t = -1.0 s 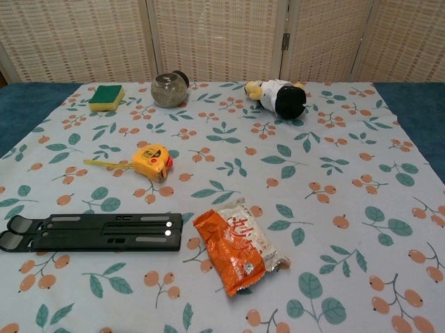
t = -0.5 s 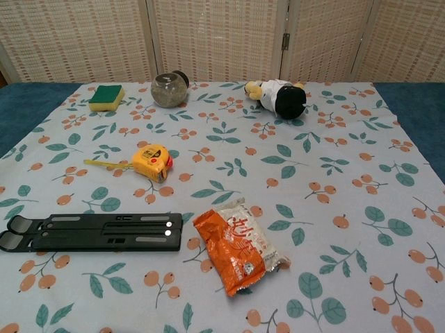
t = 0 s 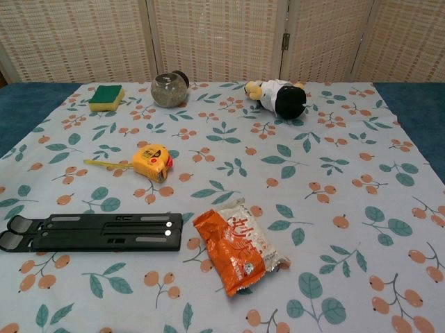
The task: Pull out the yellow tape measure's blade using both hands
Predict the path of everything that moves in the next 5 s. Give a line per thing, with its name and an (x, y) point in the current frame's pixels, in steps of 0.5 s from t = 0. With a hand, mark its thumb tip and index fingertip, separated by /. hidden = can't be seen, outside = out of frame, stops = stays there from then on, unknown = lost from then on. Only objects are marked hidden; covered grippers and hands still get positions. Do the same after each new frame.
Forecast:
yellow tape measure: (151, 163) (151, 163) (151, 163) (151, 163) (150, 164) (152, 159) (161, 138) (176, 115) (210, 102) (227, 102) (231, 103)
left robot hand: outside (66, 160)/(105, 105) (98, 171)/(140, 122) (123, 175)/(159, 136) (135, 176)/(164, 145) (143, 171)/(164, 141) (154, 153)/(169, 120) (172, 132)/(181, 95) (206, 120)/(212, 82) (224, 120)/(228, 82) (228, 122)/(231, 83)
right robot hand: outside outside outside outside outside outside outside (340, 111)/(315, 35) (276, 108)/(264, 38) (254, 113)/(246, 41) (246, 113)/(242, 42)

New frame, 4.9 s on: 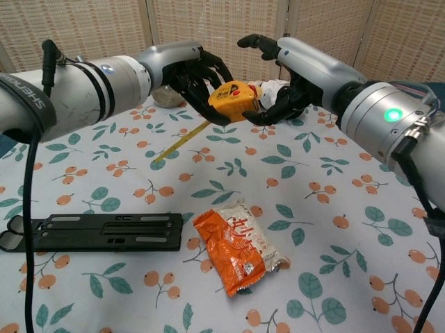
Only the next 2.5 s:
yellow tape measure: (232, 103) (229, 103) (227, 101) (225, 98) (213, 97) (195, 99)
left robot hand: (228, 121)/(232, 83) (227, 122)/(228, 85) (222, 119)/(223, 82) (221, 115)/(221, 79) (202, 117)/(203, 81) (177, 122)/(179, 87)
right robot hand: (245, 114)/(239, 44) (252, 105)/(251, 34) (263, 90)/(266, 22) (262, 89)/(264, 58) (279, 78)/(280, 69) (305, 62)/(305, 53)

